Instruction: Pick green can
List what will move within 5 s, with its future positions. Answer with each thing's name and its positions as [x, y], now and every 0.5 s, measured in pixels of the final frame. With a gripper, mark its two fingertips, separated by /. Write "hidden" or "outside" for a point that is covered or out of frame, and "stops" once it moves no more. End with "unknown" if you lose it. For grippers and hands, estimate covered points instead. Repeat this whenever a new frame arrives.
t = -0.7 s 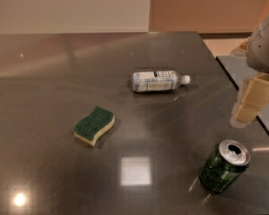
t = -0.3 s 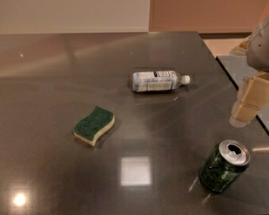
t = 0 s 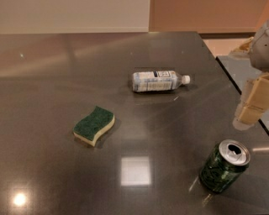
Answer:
green soda can: [224, 167] [224, 167] [224, 167] [224, 167] [224, 167] [224, 167] [224, 167] [223, 166] [222, 161] [217, 137] [211, 100]
robot gripper: [229, 55]/[240, 127] [232, 64]/[253, 142] [228, 77]/[258, 161] [221, 94]/[260, 182] [216, 106]/[259, 198] [212, 115]/[257, 209] [211, 130]/[242, 198] [209, 143]/[225, 183] [208, 141]/[221, 177] [205, 116]/[218, 150] [201, 80]/[212, 110]

